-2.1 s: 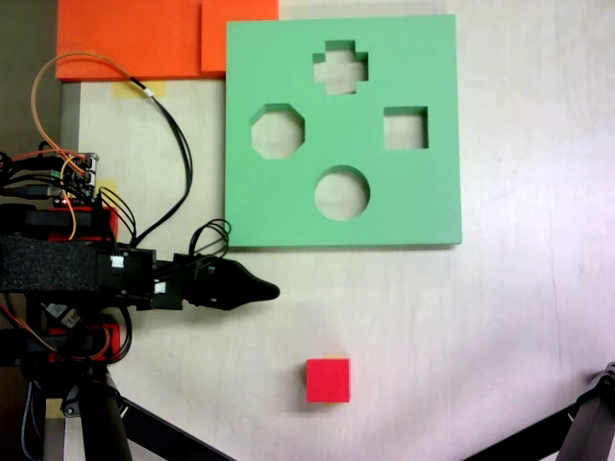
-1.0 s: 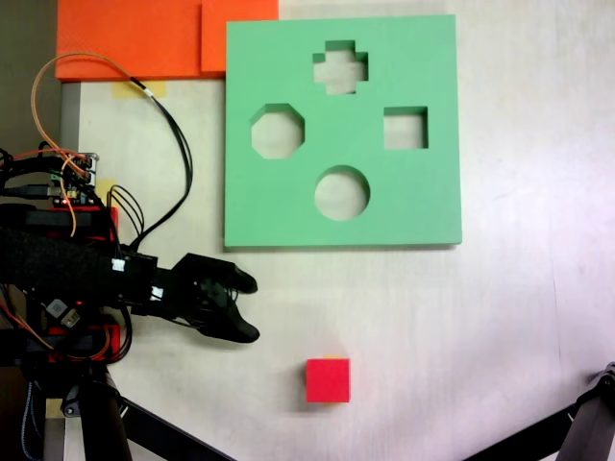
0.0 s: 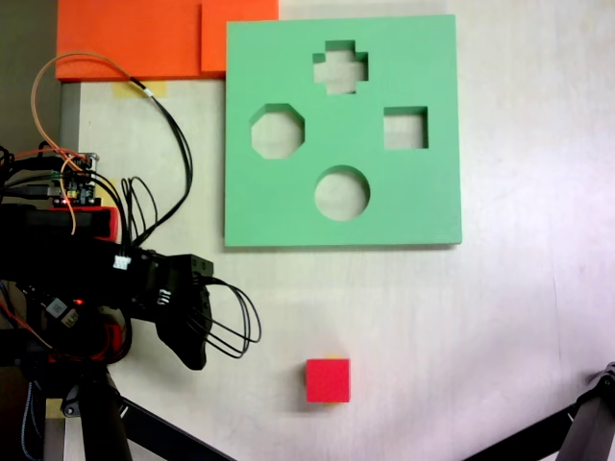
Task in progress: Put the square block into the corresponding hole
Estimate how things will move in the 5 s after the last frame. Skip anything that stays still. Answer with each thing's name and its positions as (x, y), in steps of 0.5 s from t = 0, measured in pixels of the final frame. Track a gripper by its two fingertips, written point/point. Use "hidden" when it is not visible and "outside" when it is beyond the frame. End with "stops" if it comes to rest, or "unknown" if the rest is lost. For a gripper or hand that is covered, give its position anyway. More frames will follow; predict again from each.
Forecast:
red square block: (328, 380) (328, 380) (328, 380) (328, 380) (332, 381) (332, 381) (332, 381) (332, 381) (333, 380) (334, 375) (335, 368)
black robot gripper: (197, 290)/(199, 367) (235, 316)/(235, 397) (272, 342)/(271, 427) (306, 357)/(303, 446) (321, 352)/(322, 438) (325, 351)/(325, 432) (326, 353)/(326, 431) (323, 354)/(321, 430) (321, 355)/(317, 422) (323, 355)/(319, 404) (325, 348)/(322, 387)

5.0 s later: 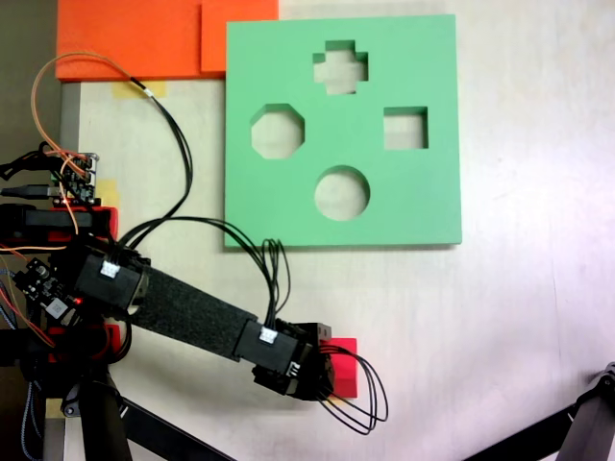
red square block: (335, 368) (335, 368) (322, 374) (314, 365) (325, 327) (351, 273) (374, 219) (379, 191) (393, 178) (412, 148) (415, 121)
black robot gripper: (325, 348)/(322, 387) (325, 348)/(322, 387) (312, 352)/(309, 392) (304, 338)/(302, 381) (312, 299)/(313, 343) (335, 245)/(340, 291) (356, 192)/(364, 240) (363, 166)/(370, 212) (380, 155)/(383, 198) (397, 126)/(400, 169) (399, 100)/(405, 143)

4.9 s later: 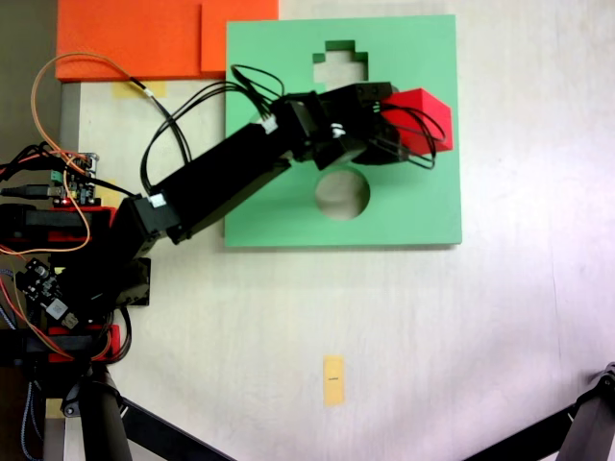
red square block: (416, 123) (411, 114) (410, 118) (410, 119) (409, 118) (406, 118) (403, 118) (403, 119) (403, 119) (407, 120) (409, 121)
black robot gripper: (400, 102)/(406, 145) (396, 94)/(403, 137) (396, 99)/(402, 141) (395, 100)/(400, 142) (394, 100)/(399, 142) (392, 100)/(396, 141) (391, 100)/(394, 141) (392, 101)/(394, 141) (393, 102)/(394, 142) (395, 100)/(391, 166) (395, 96)/(388, 178)

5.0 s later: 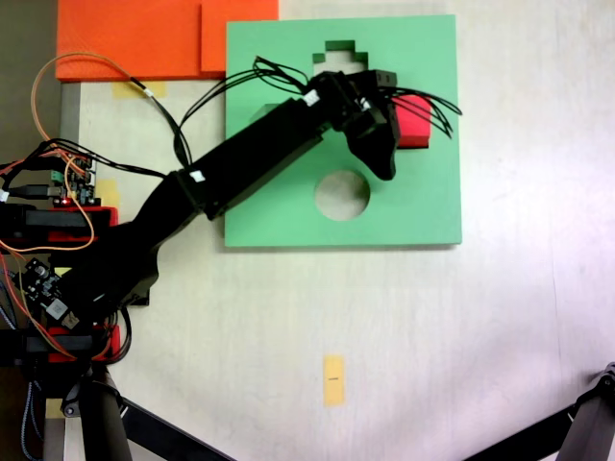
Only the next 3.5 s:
black robot gripper: (395, 96)/(388, 178) (377, 85)/(384, 176) (296, 183)/(315, 245) (289, 232)/(301, 265) (283, 281)/(287, 286) (277, 290)/(280, 289) stops

